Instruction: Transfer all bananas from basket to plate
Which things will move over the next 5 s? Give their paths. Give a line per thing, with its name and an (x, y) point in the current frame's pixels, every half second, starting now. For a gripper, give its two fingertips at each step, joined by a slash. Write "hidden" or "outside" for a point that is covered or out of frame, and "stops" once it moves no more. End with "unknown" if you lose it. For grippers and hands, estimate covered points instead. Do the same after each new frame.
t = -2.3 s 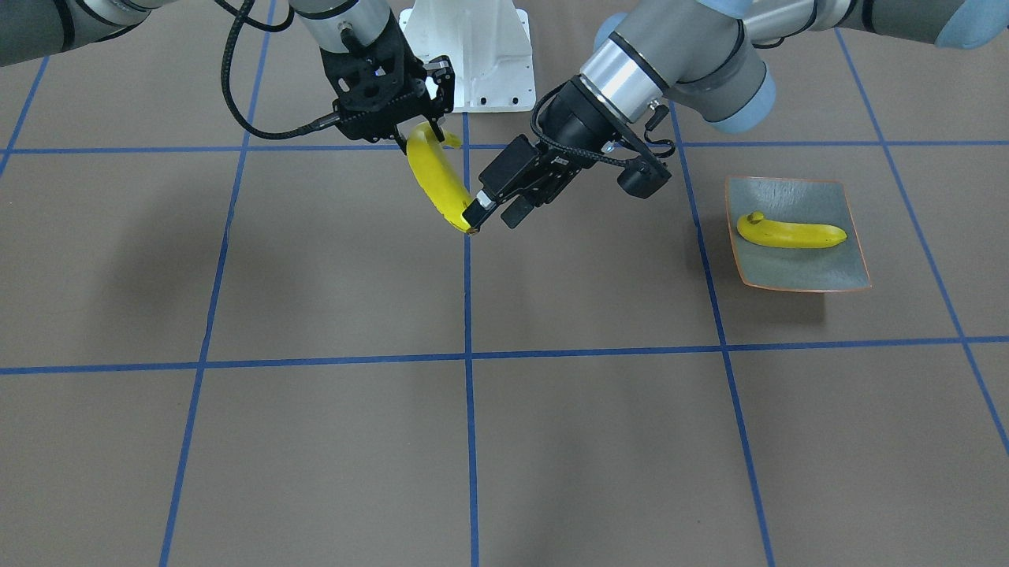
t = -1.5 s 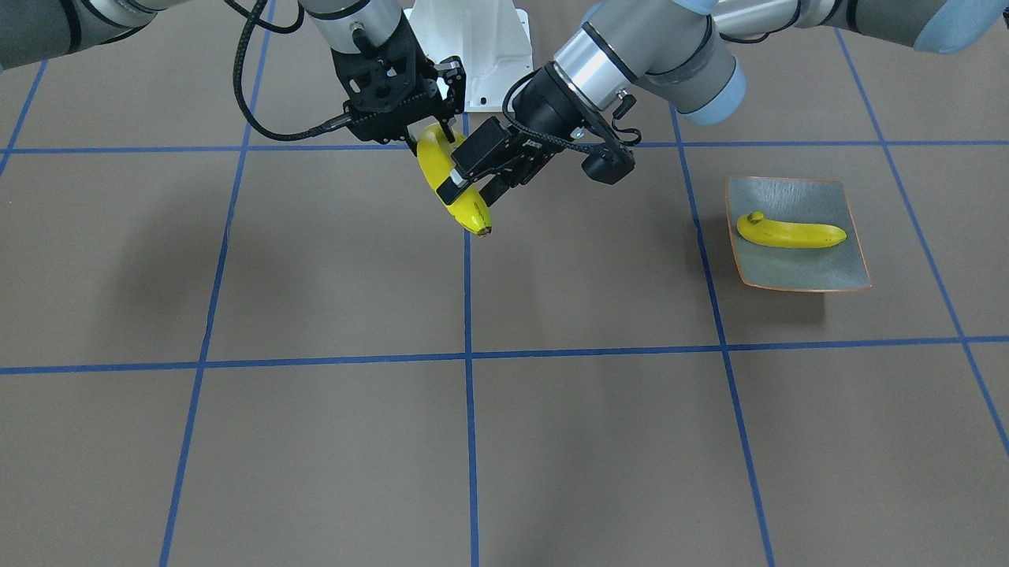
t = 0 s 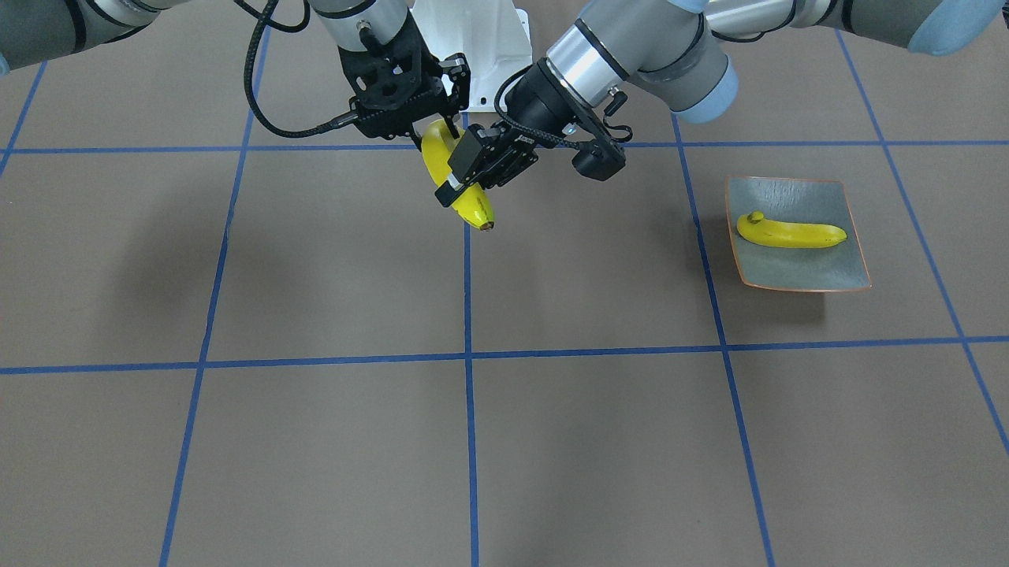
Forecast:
curved yellow banana: (452, 175) (452, 173) (456, 176) (505, 196) (587, 221) (671, 244) (759, 263) (793, 268) (802, 267) (812, 265) (809, 260)
robot's left gripper: (460, 202)/(439, 200) (456, 199)/(440, 198) (458, 202)/(443, 201) (492, 241)/(477, 242) (572, 275)/(556, 280) (687, 263)/(666, 268) (777, 283)/(748, 285) (828, 303)/(798, 303) (809, 306)/(782, 304) (812, 296)/(786, 293) (800, 289)/(775, 285)
robot's right gripper: (454, 135)/(425, 147) (473, 121)/(415, 144) (468, 104)/(405, 131) (409, 107)/(344, 132) (320, 197)/(253, 208) (284, 246)/(215, 252) (286, 252)/(217, 257) (294, 250)/(226, 256) stops

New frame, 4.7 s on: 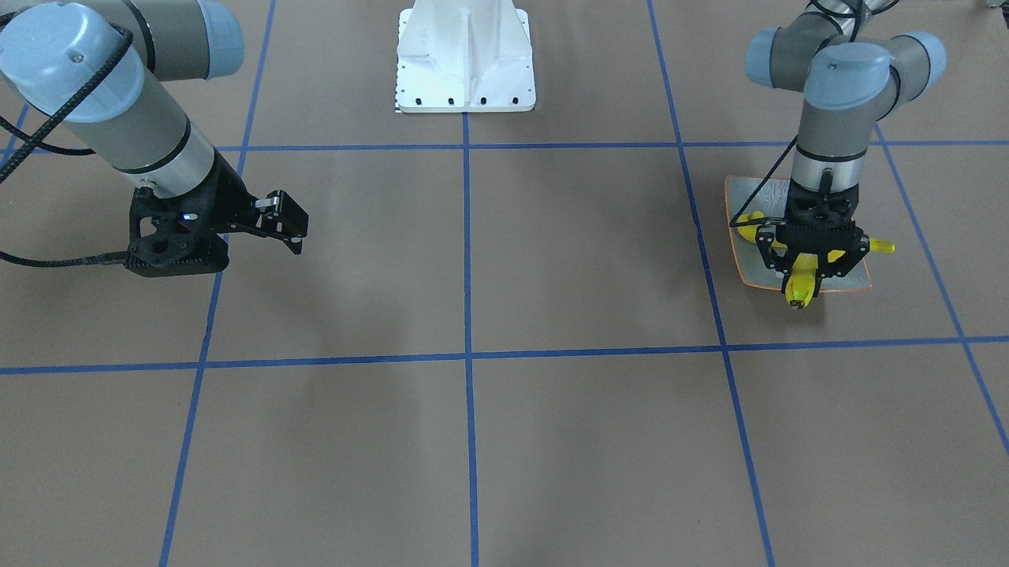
robot's left gripper: (811, 294)/(785, 290) (798, 286)/(773, 282) (796, 280)/(771, 275) (816, 272)/(756, 260) (790, 255)/(731, 237) (744, 252)/(683, 235) (689, 267)/(631, 253) (681, 269)/(624, 256) (679, 275)/(621, 263) (664, 273)/(607, 261) (655, 271)/(599, 259)
robot's right gripper: (297, 249)/(229, 255) (298, 250)/(230, 255) (298, 250)/(230, 255) (297, 250)/(230, 256) (295, 251)/(228, 256) (254, 262)/(183, 270) (64, 288)/outside outside outside outside outside

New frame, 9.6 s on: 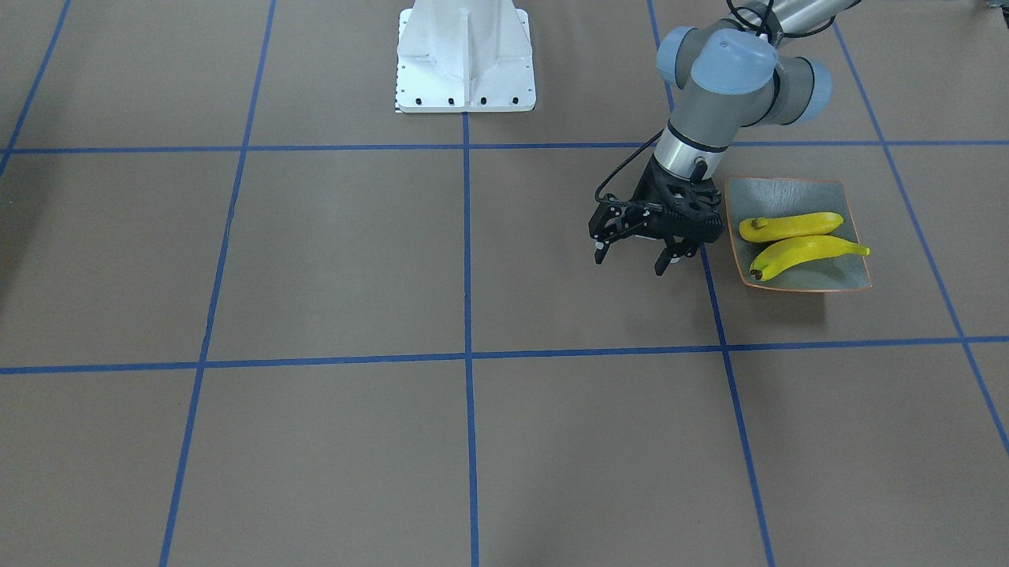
long bright yellow banana: hidden hidden hidden hidden (147, 344) (266, 294) (316, 283) (339, 296) (366, 295) (393, 283) (396, 283)
robot's left gripper: (655, 272)/(599, 261) (655, 272)/(600, 261) (654, 271)/(599, 260) (619, 264)/(565, 254) (546, 231)/(499, 219) (491, 209)/(447, 193) (477, 200)/(437, 189) (480, 207)/(446, 202) (490, 230)/(465, 230) (502, 265)/(483, 273) (497, 272)/(480, 284)
robot's right gripper: outside outside outside outside (111, 372)/(84, 378) (232, 318)/(209, 324) (287, 296)/(265, 301) (290, 310)/(267, 314) (333, 309)/(309, 314) (359, 285)/(334, 290) (370, 281)/(344, 286)

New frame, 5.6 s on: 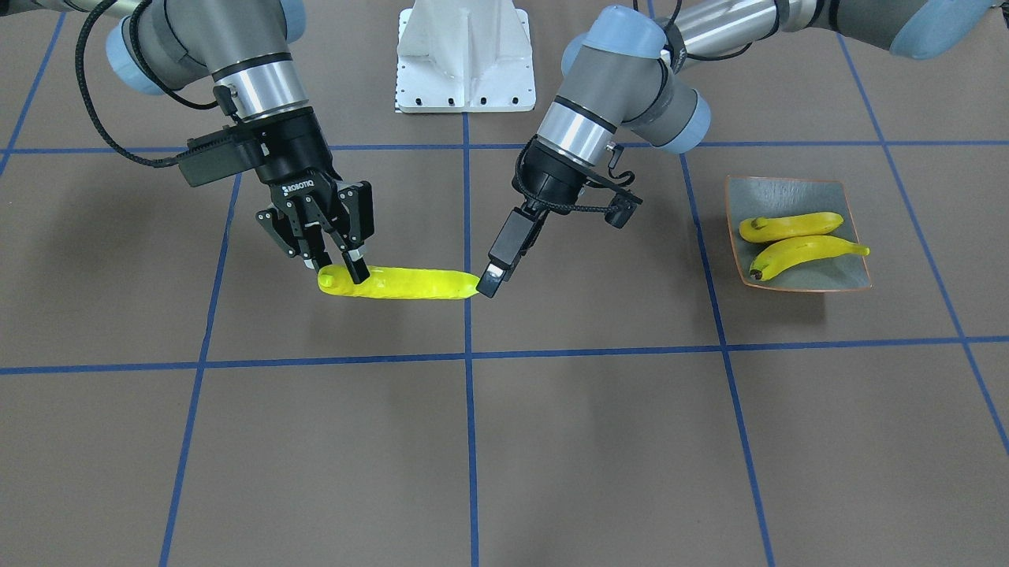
long bright yellow banana: (399, 283) (404, 281) (409, 279) (414, 277) (417, 275) (419, 274) (418, 277) (417, 279) (419, 282) (423, 285) (427, 288)
robot's left gripper: (500, 279)/(484, 293) (482, 280)/(469, 299) (467, 285)/(454, 307) (464, 284)/(451, 307) (461, 281)/(447, 304) (456, 284)/(444, 303) (454, 287)/(444, 303) (451, 289)/(443, 302) (450, 289)/(443, 300) (452, 290)/(445, 301) (457, 296)/(451, 306)
robot's right gripper: (361, 285)/(335, 289) (352, 290)/(325, 293) (361, 283)/(335, 287) (378, 273)/(352, 277) (381, 269)/(355, 273) (380, 270)/(354, 275) (379, 272)/(353, 276) (379, 272)/(353, 276) (380, 270)/(354, 274) (395, 255)/(335, 267) (394, 244)/(333, 258)

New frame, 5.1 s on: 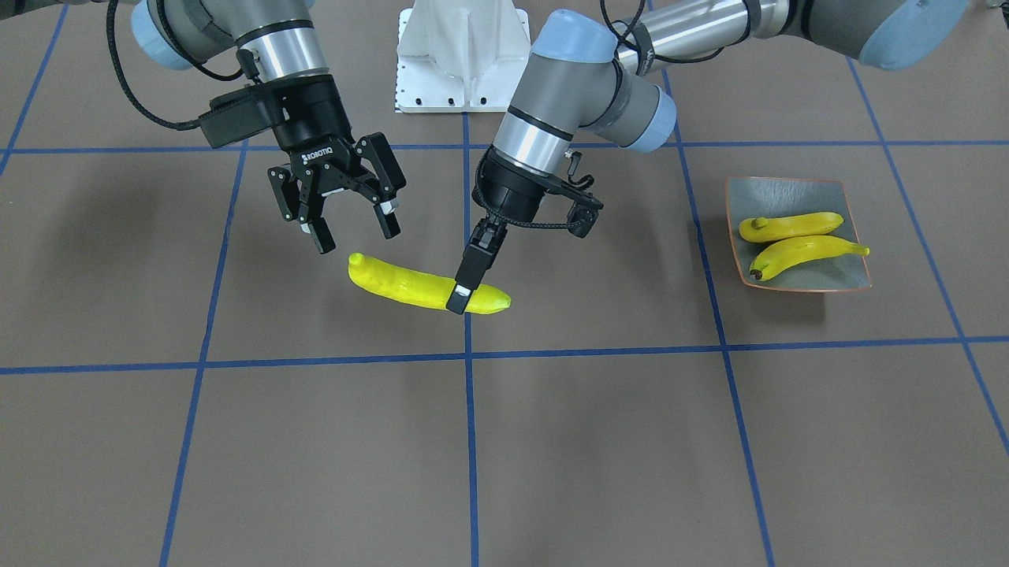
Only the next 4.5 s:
long bright yellow banana: (427, 288) (469, 335) (567, 319) (672, 295) (777, 227) (843, 182) (833, 185) (823, 188) (813, 194) (803, 203)
robot's left gripper: (461, 299)/(454, 310) (498, 339)/(494, 353) (582, 374)/(577, 392) (702, 301)/(697, 315) (827, 203)/(822, 214) (879, 197)/(875, 208) (881, 202)/(877, 214) (848, 195)/(842, 207) (832, 196)/(824, 209) (833, 191)/(819, 211)
robot's right gripper: (391, 241)/(331, 255) (360, 216)/(301, 231) (274, 244)/(211, 255) (140, 315)/(69, 322) (84, 342)/(10, 348) (75, 348)/(2, 354) (77, 349)/(4, 355) stops

